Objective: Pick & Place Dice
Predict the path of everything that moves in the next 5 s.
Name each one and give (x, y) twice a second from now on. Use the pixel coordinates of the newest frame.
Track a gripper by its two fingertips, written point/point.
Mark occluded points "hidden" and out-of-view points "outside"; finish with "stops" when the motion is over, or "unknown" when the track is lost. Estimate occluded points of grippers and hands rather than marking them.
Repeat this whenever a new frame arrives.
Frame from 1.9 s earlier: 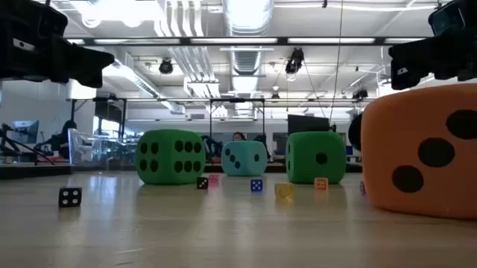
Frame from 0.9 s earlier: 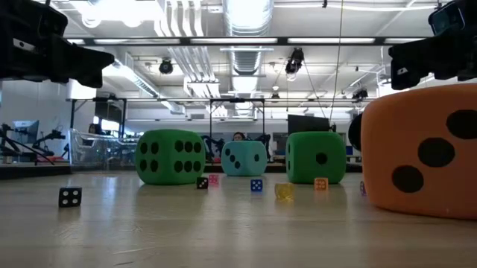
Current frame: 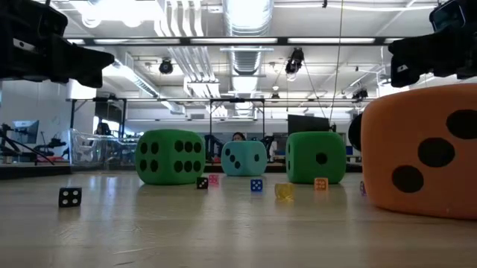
robot's left gripper: (113, 58)/(111, 57) (113, 58)/(111, 57) (113, 58)/(111, 57) (113, 58)/(111, 57) (113, 58)/(111, 57) (112, 58)/(111, 57) (113, 50)/(112, 49) (120, 27)/(120, 27) (149, 57)/(149, 57) (151, 70)/(151, 70) (153, 53)/(153, 53)
robot's right gripper: (392, 46)/(390, 47) (392, 45)/(390, 46) (393, 33)/(391, 34) outside outside outside outside outside outside outside outside/(366, 0)

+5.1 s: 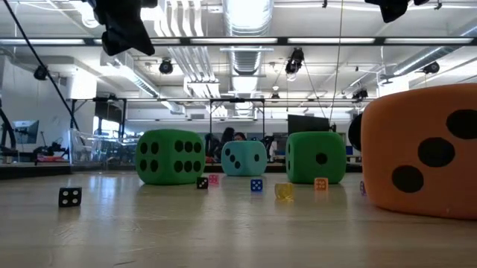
robot's left gripper: (154, 54)/(154, 54) (162, 68)/(162, 68) (160, 91)/(160, 91) (159, 96)/(159, 96) (159, 97)/(160, 96) (149, 107)/(165, 98) (158, 120)/(183, 111) (164, 128)/(190, 122) (161, 133)/(187, 128) stops

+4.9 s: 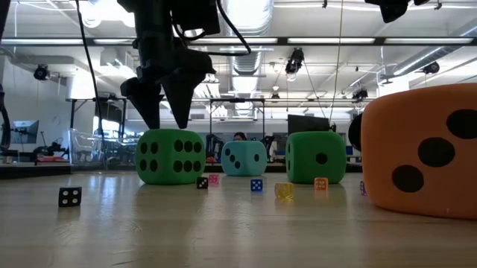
large green foam die: (170, 157) (170, 157) (170, 157) (171, 156) (165, 154) (159, 155) (155, 156) (153, 156) (153, 156) (154, 134) (142, 110)
robot's left gripper: (159, 133)/(185, 128) (159, 133)/(185, 128) (160, 133)/(186, 127) (160, 144)/(187, 137) (156, 137)/(181, 131) (150, 139)/(173, 136) (143, 145)/(166, 147) (144, 146)/(167, 148) (144, 146)/(166, 148) (145, 123)/(165, 117) (129, 92)/(152, 83)

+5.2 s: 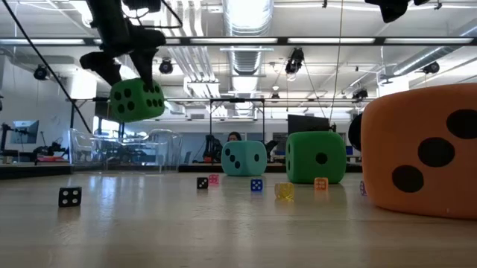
large green foam die: (137, 100) (127, 107) (123, 117) (120, 129) (118, 141) (117, 150) (122, 149) (121, 149) (119, 145) (120, 140) (122, 141)
robot's left gripper: (126, 96)/(150, 89) (115, 103)/(140, 98) (106, 113)/(131, 112) (109, 131)/(133, 134) (108, 134)/(132, 137) (108, 141)/(133, 144) (114, 140)/(141, 142) (111, 139)/(137, 142) (110, 135)/(135, 140) (110, 129)/(137, 133) (114, 133)/(141, 135)

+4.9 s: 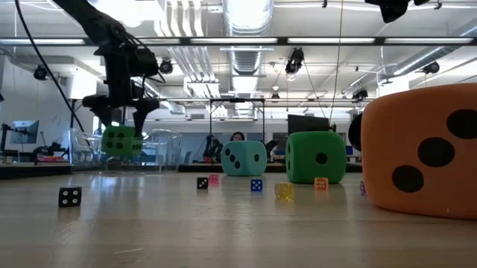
robot's right gripper: outside/(366, 1) outside/(366, 1) outside/(366, 1) outside/(366, 1) outside/(366, 1) (346, 2)/(345, 3) (332, 1)/(332, 2) (330, 4)/(330, 4) stops

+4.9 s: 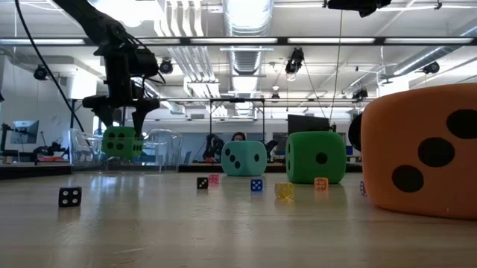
large green foam die: (122, 142) (121, 142) (114, 148) (106, 154) (103, 156) stops
robot's left gripper: (114, 133)/(138, 135) (114, 133)/(138, 135) (113, 133)/(138, 135) (97, 135)/(125, 138) (108, 127)/(134, 128) (134, 97)/(155, 92) (160, 82)/(177, 71) (161, 81)/(177, 70) stops
robot's right gripper: (329, 5)/(329, 6) (329, 5)/(329, 6) (329, 5)/(329, 6) (329, 6)/(329, 6) (329, 5)/(329, 6) (329, 6)/(329, 6) (329, 7)/(328, 8) (328, 9)/(328, 10) (311, 62)/(311, 62) (282, 106)/(282, 107) (265, 136)/(265, 136)

